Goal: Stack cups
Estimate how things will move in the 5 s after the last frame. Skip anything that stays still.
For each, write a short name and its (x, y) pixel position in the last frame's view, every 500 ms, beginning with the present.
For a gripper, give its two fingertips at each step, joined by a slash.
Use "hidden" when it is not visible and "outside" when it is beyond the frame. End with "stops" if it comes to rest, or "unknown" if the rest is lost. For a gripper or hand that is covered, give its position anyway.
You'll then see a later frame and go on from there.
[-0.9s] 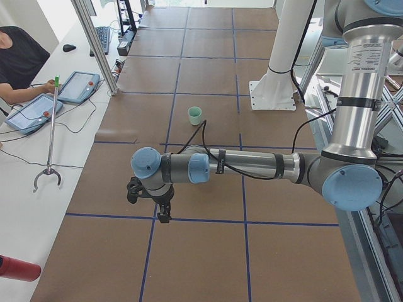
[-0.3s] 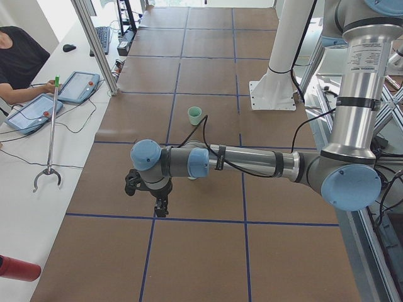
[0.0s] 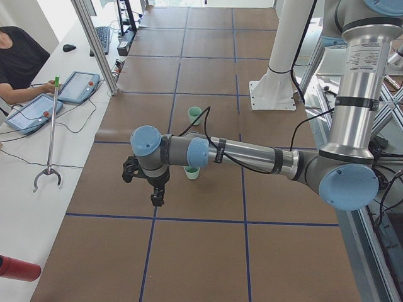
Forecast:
light green cup: (192, 169) (192, 169) (192, 169) (192, 168) (192, 163) (193, 159) (192, 141) (190, 117) (191, 106) stops
robot gripper: (157, 206)/(159, 202) (166, 195)/(167, 188) (179, 190)/(180, 177) (188, 184)/(189, 168) (189, 177)/(190, 163) (190, 169)/(191, 157) (190, 149)/(191, 139) (190, 123)/(190, 115) (191, 111)/(189, 103) stops

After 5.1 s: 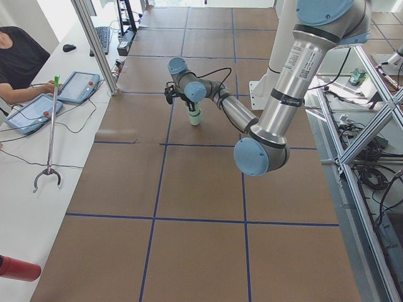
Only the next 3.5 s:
robot gripper: (193, 111)/(191, 104) (183, 119)/(182, 111) (173, 127)/(173, 117) (167, 146)/(168, 135) (169, 189)/(171, 177) (171, 225)/(173, 213) (174, 229)/(176, 218) (176, 233)/(178, 222)

